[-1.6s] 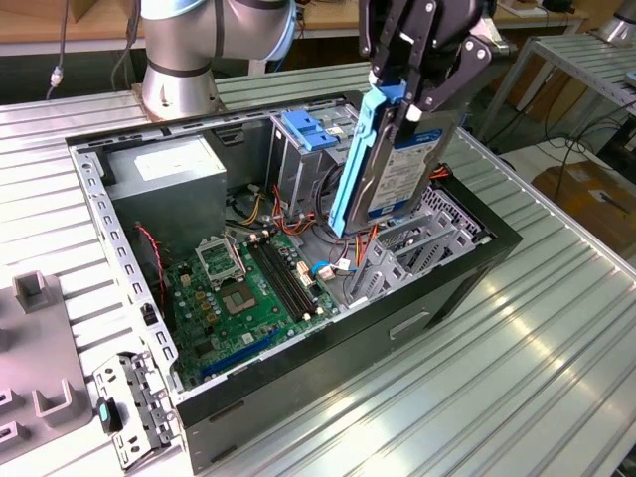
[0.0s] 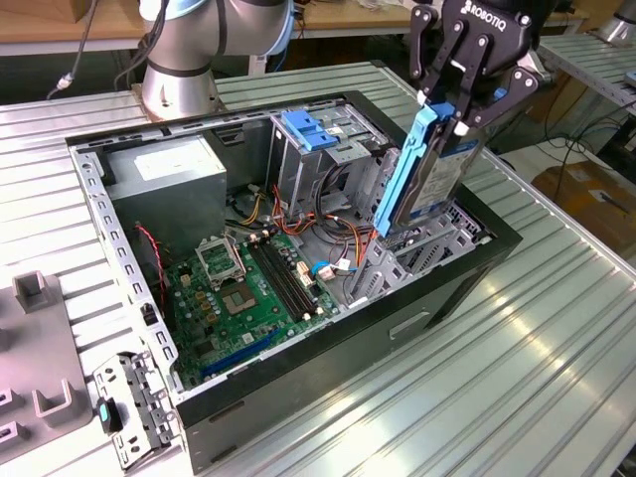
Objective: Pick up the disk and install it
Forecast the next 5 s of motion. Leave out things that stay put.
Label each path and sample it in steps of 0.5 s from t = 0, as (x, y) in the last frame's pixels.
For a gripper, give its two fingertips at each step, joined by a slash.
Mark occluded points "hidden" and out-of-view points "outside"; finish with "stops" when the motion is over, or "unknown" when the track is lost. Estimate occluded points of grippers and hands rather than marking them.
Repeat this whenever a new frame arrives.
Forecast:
hard disk in blue caddy: (438, 165) (440, 171) (441, 175) (441, 178) (441, 179) (440, 181) (439, 183) (437, 187) (434, 194) (429, 203) (427, 208)
gripper: (425, 131)/(444, 147) (428, 137)/(447, 153) (429, 143)/(448, 159) (429, 147)/(447, 163) (428, 149)/(447, 165) (428, 150)/(446, 166) (427, 153)/(445, 168) (425, 155)/(443, 171) (423, 159)/(441, 175) (422, 162)/(440, 178) (414, 181)/(431, 196)

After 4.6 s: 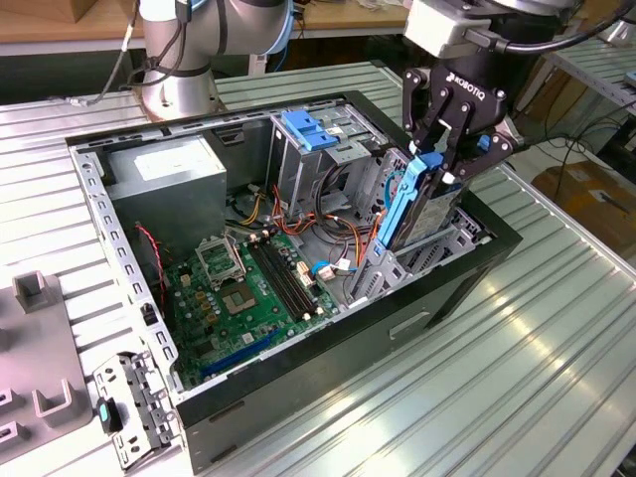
hard disk in blue caddy: (428, 205) (426, 208) (425, 212) (423, 216) (421, 219) (420, 221) (419, 224) (418, 226) (416, 232) (411, 242) (407, 253)
gripper: (422, 163)/(439, 179) (414, 182)/(430, 197) (412, 186)/(428, 202) (411, 187)/(427, 202) (411, 187)/(427, 202) (411, 187)/(427, 202) (409, 191)/(425, 207) (408, 196)/(423, 211) (407, 200)/(422, 215) (404, 199)/(424, 218) (401, 204)/(421, 224)

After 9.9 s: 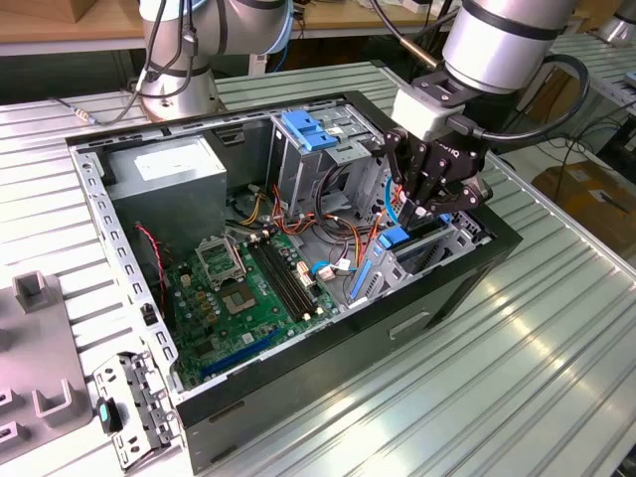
gripper: (410, 218)/(410, 219) (412, 218)/(412, 218) (413, 215)/(413, 216) (417, 213)/(418, 214) (424, 210)/(425, 210) (425, 210)/(426, 210) (425, 210)/(426, 210) (425, 210)/(426, 210) (426, 209)/(427, 209) (428, 206)/(428, 206) (430, 204)/(430, 204)

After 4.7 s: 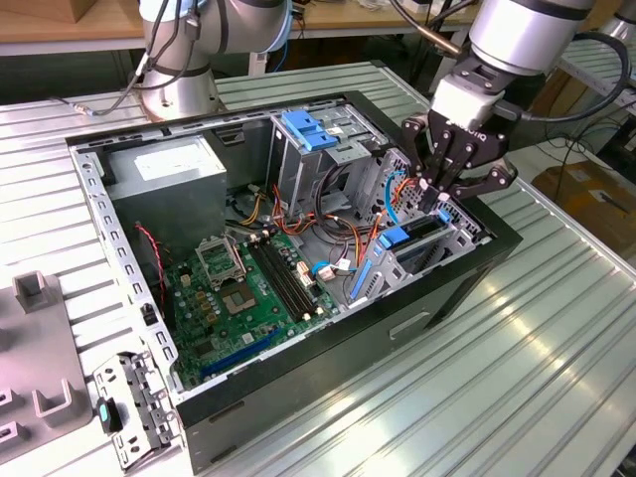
gripper: (429, 205)/(429, 205) (433, 203)/(433, 203) (437, 200)/(438, 200) (442, 198)/(443, 198) (444, 197)/(445, 197) (445, 196)/(445, 196) (447, 192)/(448, 192) (448, 188)/(449, 189) (449, 187)/(449, 187) stops

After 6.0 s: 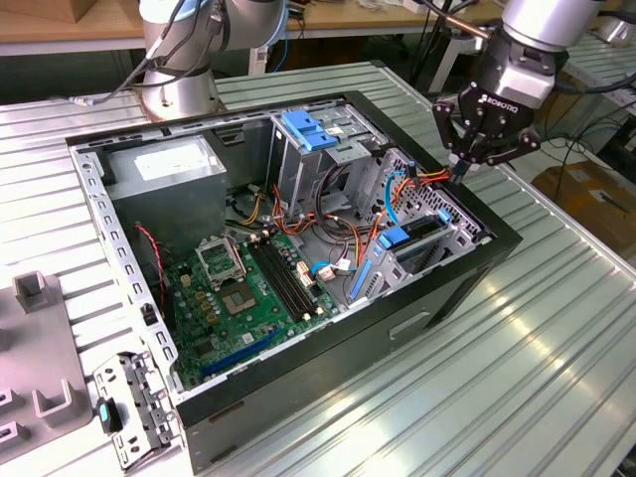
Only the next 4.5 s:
gripper: (456, 176)/(456, 176) (453, 174)/(459, 176) (449, 170)/(460, 173) (449, 166)/(460, 169) (449, 165)/(460, 168) (449, 165)/(460, 168) (450, 165)/(460, 168) (450, 166)/(460, 167) (449, 167)/(459, 168) (445, 168)/(461, 169)

